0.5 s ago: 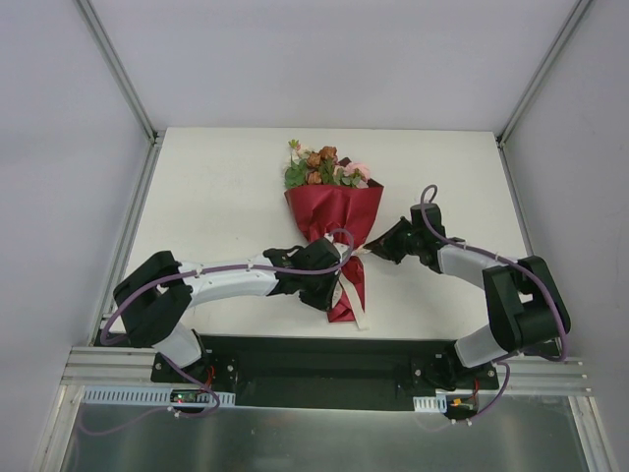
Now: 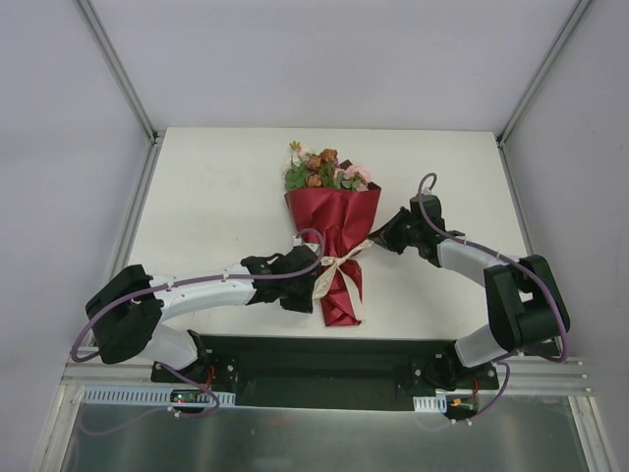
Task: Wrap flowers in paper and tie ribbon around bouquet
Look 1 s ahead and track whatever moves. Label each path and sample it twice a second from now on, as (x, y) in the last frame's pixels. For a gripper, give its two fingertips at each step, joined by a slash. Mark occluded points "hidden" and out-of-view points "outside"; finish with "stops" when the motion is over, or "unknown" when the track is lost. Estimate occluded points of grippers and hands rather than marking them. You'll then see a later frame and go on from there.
cream ribbon: (340, 271) (332, 268) (329, 265)
robot's left gripper: (311, 309)/(311, 309) (295, 305)/(295, 305) (288, 294)/(288, 294)

